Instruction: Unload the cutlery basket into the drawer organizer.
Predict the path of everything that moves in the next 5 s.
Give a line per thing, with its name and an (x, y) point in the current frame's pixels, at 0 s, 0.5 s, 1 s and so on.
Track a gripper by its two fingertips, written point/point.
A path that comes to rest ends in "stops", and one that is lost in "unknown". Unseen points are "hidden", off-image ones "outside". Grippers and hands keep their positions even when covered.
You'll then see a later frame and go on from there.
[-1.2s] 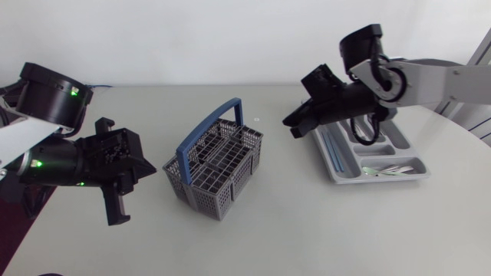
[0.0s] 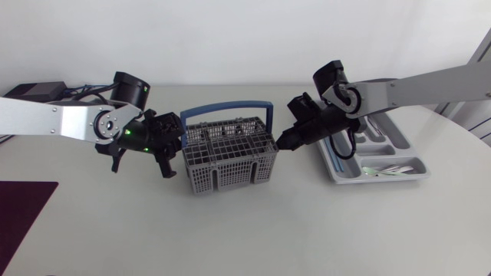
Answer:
robot's left gripper: (185, 152)/(187, 156) (189, 145)/(190, 149) (189, 145)/(190, 149) (170, 133)/(172, 137) (145, 114)/(164, 140) (107, 116)/(138, 142) (69, 117)/(112, 140) (59, 138)/(105, 154) (62, 166)/(106, 171) (64, 173)/(107, 175) (64, 173)/(107, 175)
robot's right gripper: (271, 149)/(271, 149) (271, 154)/(271, 154) (273, 156)/(273, 156) (286, 145)/(287, 145) (291, 145)/(315, 131) (329, 139)/(361, 124) (370, 142)/(415, 127) (389, 150)/(440, 138) (387, 168)/(433, 166) (386, 171)/(430, 171) (386, 171)/(430, 171)

